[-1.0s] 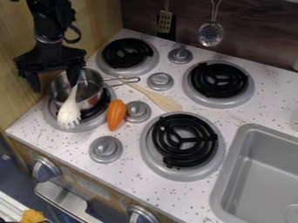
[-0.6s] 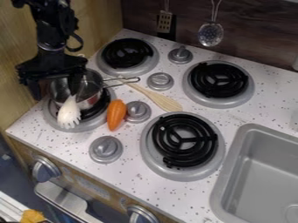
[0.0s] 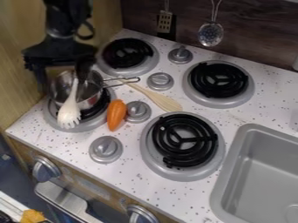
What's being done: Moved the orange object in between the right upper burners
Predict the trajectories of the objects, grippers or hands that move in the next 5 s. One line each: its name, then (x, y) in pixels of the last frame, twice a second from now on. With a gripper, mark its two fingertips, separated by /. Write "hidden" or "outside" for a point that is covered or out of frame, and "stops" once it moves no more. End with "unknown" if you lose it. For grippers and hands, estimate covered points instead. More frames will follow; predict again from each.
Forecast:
black robot gripper: (44, 89)/(81, 84) (72, 81)/(111, 81) (90, 100)/(129, 102) (95, 107)/(131, 110) (97, 112)/(131, 116) (96, 114)/(130, 118) (96, 117)/(129, 120) (97, 118)/(128, 120) (99, 119)/(128, 120) (102, 119)/(128, 119) (104, 119)/(127, 118)

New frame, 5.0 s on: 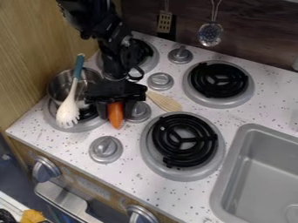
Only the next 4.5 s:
orange toy carrot: (115, 112) (122, 113) (138, 102) (160, 86) (176, 82) (179, 82) (174, 84) stops
black robot gripper: (104, 119)/(127, 118) (109, 120)/(134, 117) (125, 107)/(149, 105) (148, 90)/(172, 91) (164, 86)/(187, 88) (165, 86)/(190, 87) (156, 90)/(186, 89) (158, 87)/(189, 87) (157, 82)/(190, 83) (151, 80)/(184, 83)

